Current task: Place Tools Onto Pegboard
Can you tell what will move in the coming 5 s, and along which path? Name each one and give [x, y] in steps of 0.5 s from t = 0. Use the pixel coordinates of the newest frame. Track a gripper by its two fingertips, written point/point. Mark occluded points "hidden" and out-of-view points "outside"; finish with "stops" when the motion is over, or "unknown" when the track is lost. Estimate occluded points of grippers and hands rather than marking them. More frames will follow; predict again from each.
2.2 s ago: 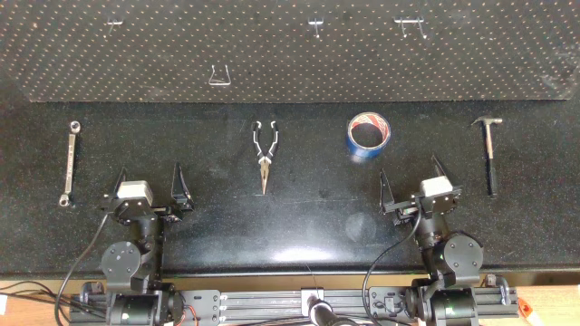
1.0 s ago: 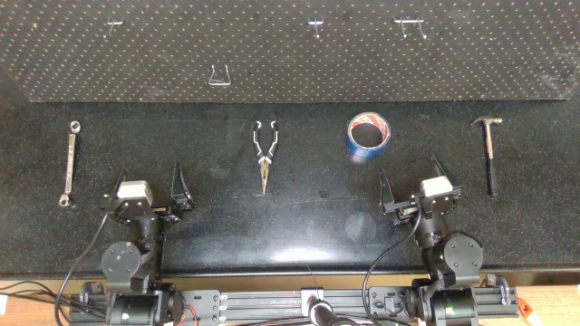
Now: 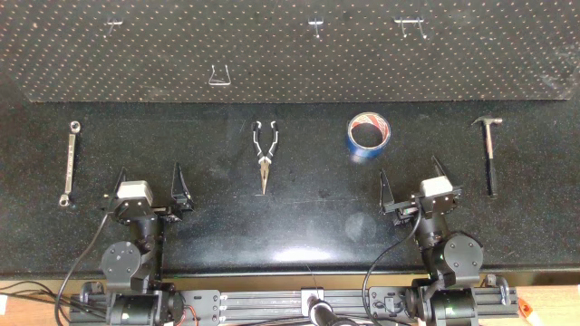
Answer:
silver ring wrench: [70, 164] [70, 164] [70, 164] [70, 164] [70, 164] [70, 164] [70, 164] [69, 164] [69, 163] [60, 159] [67, 139]
left gripper: [124, 167]/[178, 162] [93, 182]/[144, 174] [63, 195]/[107, 185] [40, 201]/[79, 191] [52, 184]/[85, 183] [62, 176]/[89, 174] [64, 175]/[84, 174] [66, 174]/[75, 174] [66, 174]/[72, 174] [57, 170]/[63, 169] [64, 154]/[72, 153]

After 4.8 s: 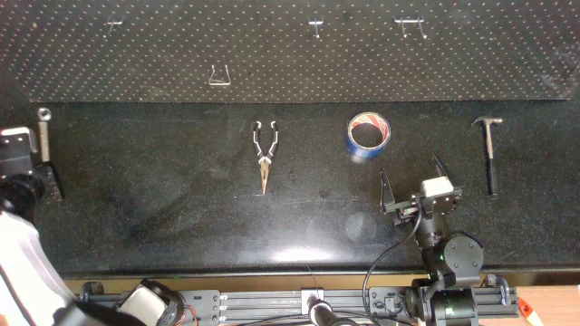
silver ring wrench: [46, 154] [98, 117] [115, 92] [106, 84] [102, 81] [111, 81] [120, 70] [128, 62] stops
left gripper: [43, 164]/[50, 162] [96, 140]/[105, 139] [111, 118]/[120, 117] [103, 110]/[112, 109] [100, 106]/[109, 105] [110, 102]/[118, 101] [109, 143]/[143, 142] [121, 174]/[175, 177] [184, 168]/[233, 178] [247, 152]/[289, 153] [248, 149]/[288, 149]

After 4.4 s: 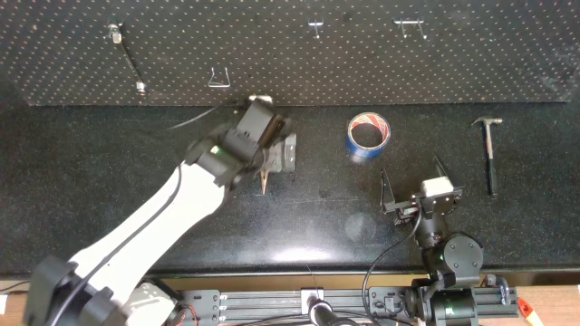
needle-nose pliers: [265, 152] [265, 152] [265, 152] [265, 152] [265, 152] [265, 152] [265, 152] [265, 152] [265, 152] [262, 158] [245, 110]
left gripper: [246, 153]/[289, 154] [248, 150]/[288, 149] [249, 146]/[287, 145] [249, 144]/[286, 142] [250, 143]/[286, 141] [250, 141]/[285, 140] [252, 141]/[281, 140] [255, 140]/[276, 140] [255, 140]/[276, 140] [252, 145]/[274, 145] [234, 97]/[256, 97]

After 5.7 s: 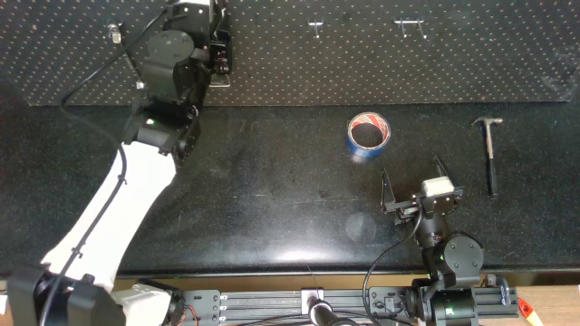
needle-nose pliers: [215, 24] [215, 35] [215, 47] [215, 56] [215, 61] [214, 66] stops
left gripper: [202, 11]/[226, 9] [203, 22]/[226, 20] [203, 32]/[227, 31] [188, 59]/[217, 57] [149, 110]/[192, 107] [111, 161]/[167, 158] [126, 175]/[178, 172] [122, 170]/[176, 168] [113, 167]/[168, 162] [111, 168]/[165, 160] [111, 168]/[164, 160]

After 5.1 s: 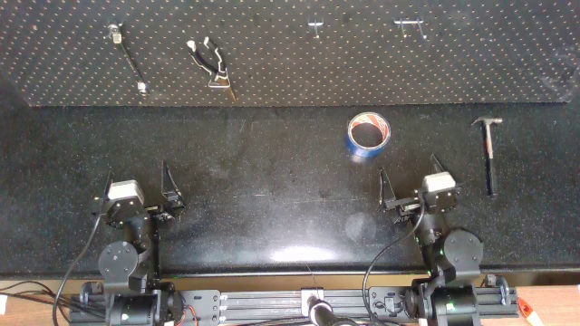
blue tape roll: [368, 135] [368, 135] [368, 135] hidden hidden hidden [336, 71] [319, 47] [315, 41] stops
right gripper: [381, 168]/[432, 153] [334, 160]/[381, 150] [323, 158]/[365, 150] [330, 148]/[363, 142] [336, 143]/[357, 139] [342, 139]/[351, 137] [312, 85]/[322, 80] [284, 69]/[309, 55] [343, 97]/[391, 78] [449, 157]/[491, 159] [472, 177]/[511, 180]

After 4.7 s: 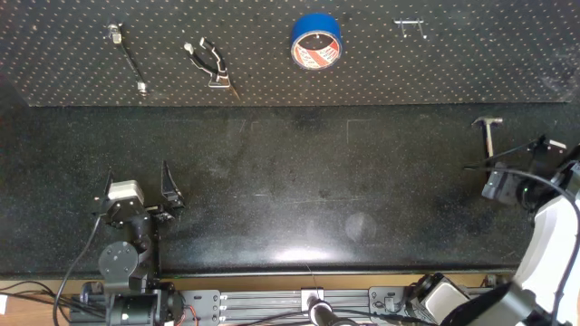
claw hammer with black grip: [490, 152] [490, 152] [490, 152] [490, 152] [488, 152] [483, 146] [473, 114] [462, 82] [434, 56] [413, 44] [408, 48]
right gripper: [483, 180]/[521, 191] [465, 175]/[504, 173] [470, 176]/[501, 175] [481, 175]/[496, 174] [485, 175]/[495, 174] [482, 168]/[491, 167] [470, 136]/[479, 135] [457, 103]/[466, 102] [430, 80]/[439, 79] [409, 71]/[418, 70] [418, 99]/[463, 91]

